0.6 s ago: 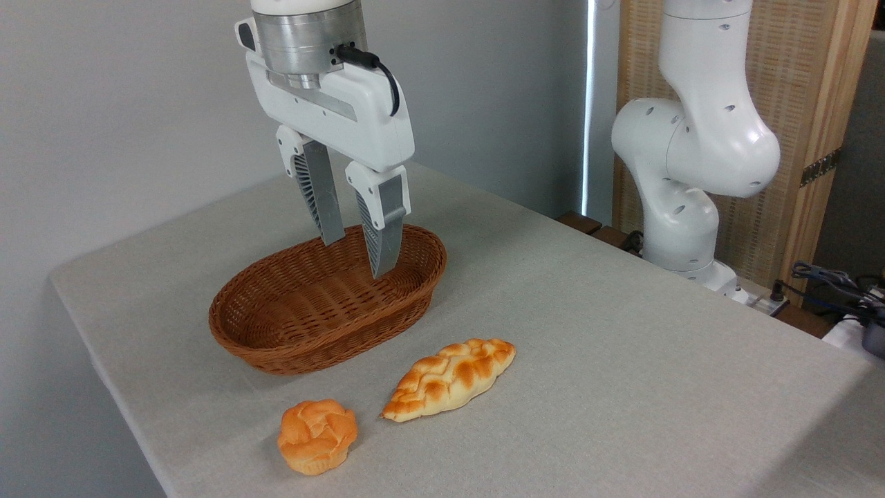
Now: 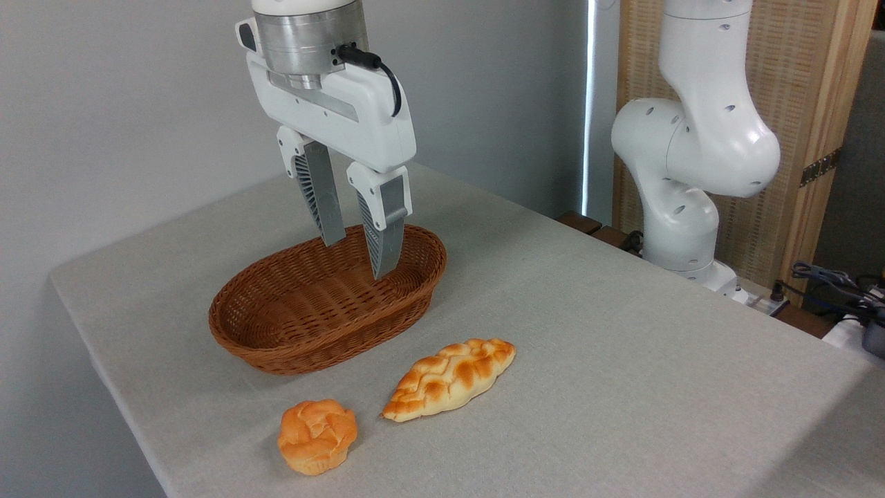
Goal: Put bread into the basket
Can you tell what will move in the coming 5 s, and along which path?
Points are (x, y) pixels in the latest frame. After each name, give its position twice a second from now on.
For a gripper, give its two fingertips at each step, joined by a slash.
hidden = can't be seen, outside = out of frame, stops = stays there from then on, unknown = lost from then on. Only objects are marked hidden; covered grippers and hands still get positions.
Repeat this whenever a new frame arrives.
long braided bread: (449, 379) (449, 379) (449, 379) (449, 379) (449, 379) (449, 379) (449, 379) (449, 379) (449, 379) (449, 379) (424, 352)
robot gripper: (333, 242)/(383, 277) (333, 243)/(383, 277) (333, 245)/(383, 278) (371, 277)/(419, 310) (409, 308)/(455, 342) (447, 340)/(491, 373) (445, 348)/(487, 381) (444, 356)/(484, 389) (442, 364)/(480, 397) (446, 366)/(475, 392) (423, 339)/(448, 363)

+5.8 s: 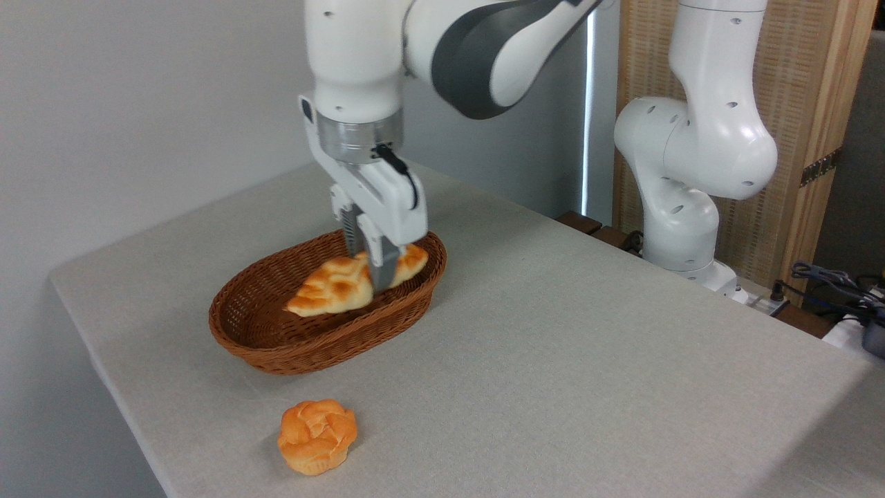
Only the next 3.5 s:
long braided bread: (357, 279) (320, 290) (301, 302) (306, 311) stops
robot gripper: (357, 264)/(382, 289) (321, 278)/(345, 302) (299, 284)/(324, 310) (298, 271)/(332, 303) (302, 249)/(344, 282) (311, 234)/(360, 265) (320, 230)/(370, 261) (327, 231)/(376, 262)

